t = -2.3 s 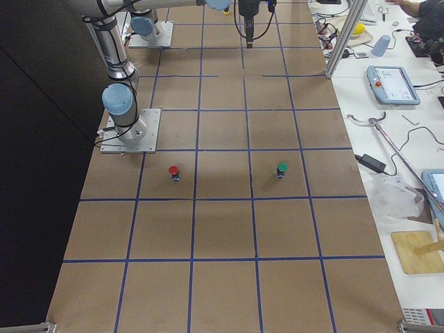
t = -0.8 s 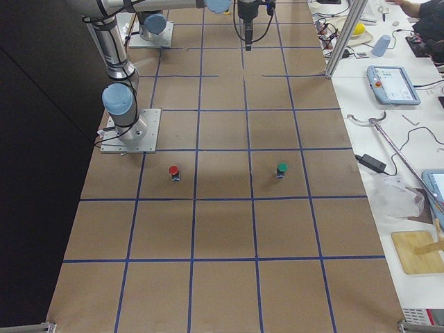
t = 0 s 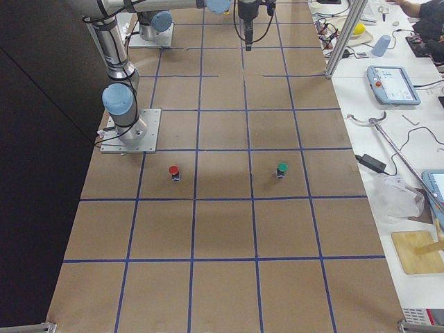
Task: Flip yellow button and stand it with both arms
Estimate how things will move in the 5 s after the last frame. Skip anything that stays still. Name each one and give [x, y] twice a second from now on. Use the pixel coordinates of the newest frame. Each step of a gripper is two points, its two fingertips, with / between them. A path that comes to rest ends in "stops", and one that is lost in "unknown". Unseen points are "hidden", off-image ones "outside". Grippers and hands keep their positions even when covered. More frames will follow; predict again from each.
yellow push button: [226, 11] [226, 11] [226, 11] [227, 11] [228, 11] [230, 14] [232, 16] [234, 19] hidden hidden hidden
robot's left gripper: outside outside/[222, 5] [231, 3]/[224, 8] [229, 5]/[226, 7] [230, 6]/[227, 8] [231, 12]/[229, 13] [233, 16]/[232, 16] [235, 18]/[234, 18] [239, 17]/[239, 15] [241, 9]/[241, 5] [239, 3]/outside

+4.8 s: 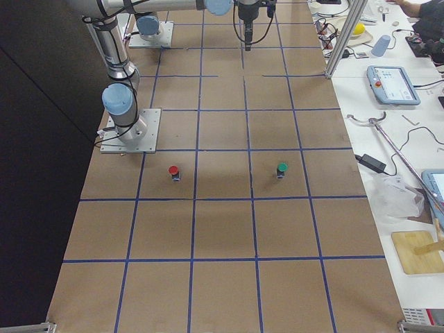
robot's right gripper: [248, 36]/[248, 50] [248, 25]/[241, 45] [246, 1]/[238, 22] outside/[240, 17] outside/[247, 14] outside/[243, 14] outside/[241, 11] outside/[242, 8] outside/[242, 8] [244, 2]/[242, 12] [237, 25]/[237, 34]

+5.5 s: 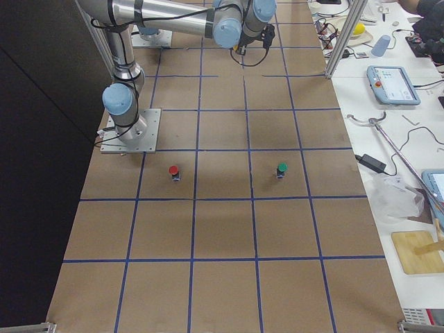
yellow push button: [238, 49] [235, 80] [233, 104] [231, 126] [228, 149] [228, 160] [228, 169] stops
robot's left gripper: [237, 19]/[240, 11] [234, 16]/[238, 15] [233, 3]/[236, 8] outside outside outside outside stops
robot's right gripper: [239, 44]/[238, 52] [241, 78]/[236, 84] [237, 115]/[231, 118] [234, 132]/[225, 132] [232, 150]/[223, 149] [229, 165]/[221, 164] [232, 170]/[223, 169] [236, 171]/[220, 169] [242, 156]/[221, 154] [242, 128]/[221, 127] [245, 93]/[225, 94]

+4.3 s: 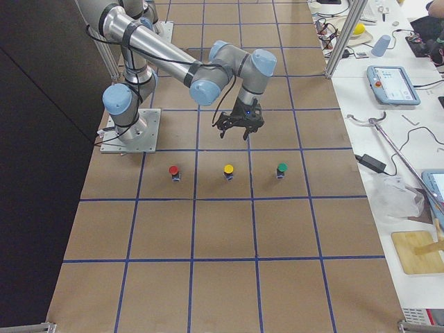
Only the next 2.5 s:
robot's right gripper: [243, 141]/[222, 139] [242, 110]/[222, 109] [248, 72]/[232, 78] [248, 48]/[242, 60] [245, 38]/[244, 51] [243, 40]/[245, 52]

